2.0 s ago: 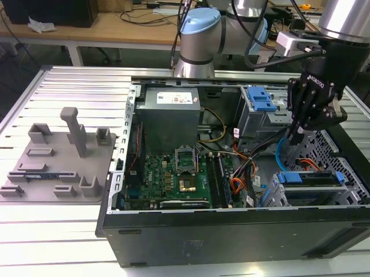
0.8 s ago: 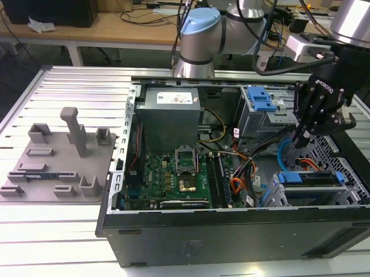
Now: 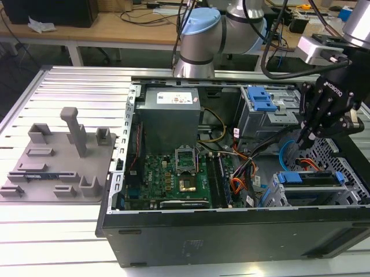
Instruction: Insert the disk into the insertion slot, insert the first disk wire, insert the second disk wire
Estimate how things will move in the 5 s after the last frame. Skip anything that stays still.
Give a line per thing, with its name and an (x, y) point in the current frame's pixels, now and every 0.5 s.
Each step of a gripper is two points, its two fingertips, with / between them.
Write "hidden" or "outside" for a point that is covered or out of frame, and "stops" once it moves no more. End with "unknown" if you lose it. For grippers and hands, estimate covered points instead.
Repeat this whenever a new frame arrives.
gripper: (302, 144)/(304, 146) (300, 141)/(302, 144) (302, 143)/(303, 145) (307, 148)/(308, 151) (308, 152)/(310, 154) (306, 154)/(308, 156) (308, 158)/(310, 161) (310, 159)/(311, 162) (310, 159)/(312, 162) (311, 161)/(313, 164) (313, 164)/(314, 167)

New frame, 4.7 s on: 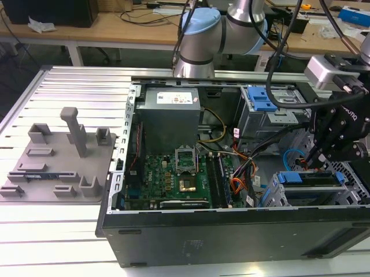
gripper: (312, 163)/(313, 165) (313, 165)/(315, 168) (313, 165)/(315, 168) (313, 166)/(315, 169) (314, 167)/(316, 170) (314, 167)/(316, 170) (314, 167)/(316, 170) (314, 168)/(316, 171) (313, 170)/(315, 173) (312, 171)/(314, 174) (308, 167)/(315, 179)

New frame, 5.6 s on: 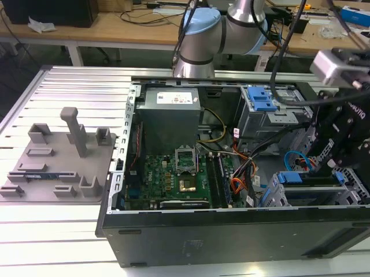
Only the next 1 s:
gripper: (312, 157)/(322, 173) (319, 146)/(328, 159) (325, 148)/(325, 148)

